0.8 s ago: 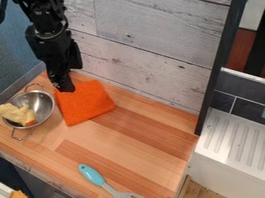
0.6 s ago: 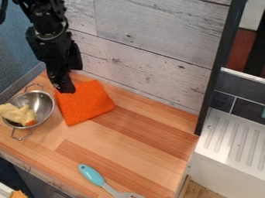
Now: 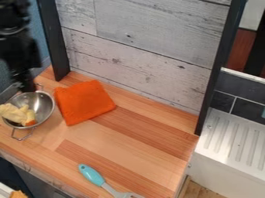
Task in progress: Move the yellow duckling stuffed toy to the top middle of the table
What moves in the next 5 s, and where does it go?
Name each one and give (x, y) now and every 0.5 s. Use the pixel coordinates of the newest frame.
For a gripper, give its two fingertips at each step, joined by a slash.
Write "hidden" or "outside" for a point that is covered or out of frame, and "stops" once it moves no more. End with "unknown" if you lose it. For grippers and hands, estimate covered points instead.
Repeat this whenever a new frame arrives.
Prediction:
yellow duckling stuffed toy: (18, 115) (18, 115) (18, 115) (20, 112) (20, 111) (24, 95) (59, 74) (115, 88) (132, 96) (135, 99) (127, 113)
black robot gripper: (22, 92)/(32, 87) (4, 110)/(12, 102) (7, 118)/(14, 109) (13, 116)/(19, 110) (13, 116)/(19, 111) (16, 99)/(23, 94) (55, 80)/(60, 75) (110, 95)/(114, 89) (127, 103)/(130, 97) (130, 103)/(134, 99) (127, 107)/(132, 97)

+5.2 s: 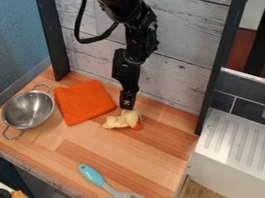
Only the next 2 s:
black robot gripper: (126, 110)/(130, 96) (118, 92)/(123, 80) (112, 81)/(117, 69) (109, 78)/(113, 66) (107, 77)/(111, 64)

